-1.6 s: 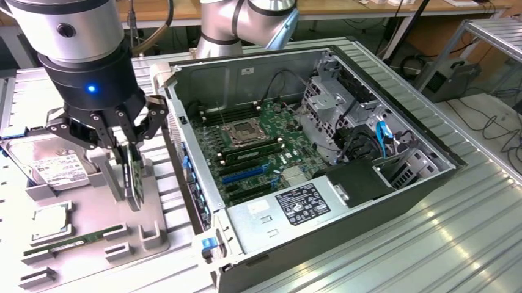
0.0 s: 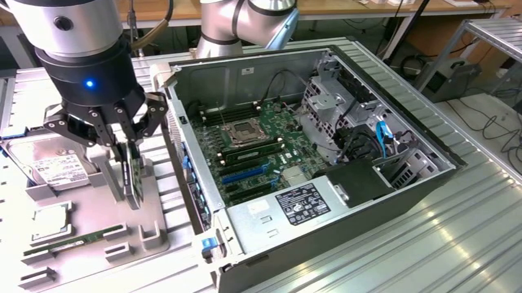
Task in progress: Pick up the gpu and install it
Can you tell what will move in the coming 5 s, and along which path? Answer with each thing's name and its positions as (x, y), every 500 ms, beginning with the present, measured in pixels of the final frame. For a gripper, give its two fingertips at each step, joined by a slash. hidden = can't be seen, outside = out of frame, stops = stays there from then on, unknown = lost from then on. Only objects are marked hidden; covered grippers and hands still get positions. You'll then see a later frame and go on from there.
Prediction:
gripper: (135, 154)/(123, 157) (135, 154)/(123, 157) (135, 154)/(123, 156) (135, 153)/(123, 156) (135, 152)/(122, 155) (134, 151)/(122, 154) (134, 149)/(121, 152) (134, 149)/(121, 151) (133, 147)/(120, 150) stops

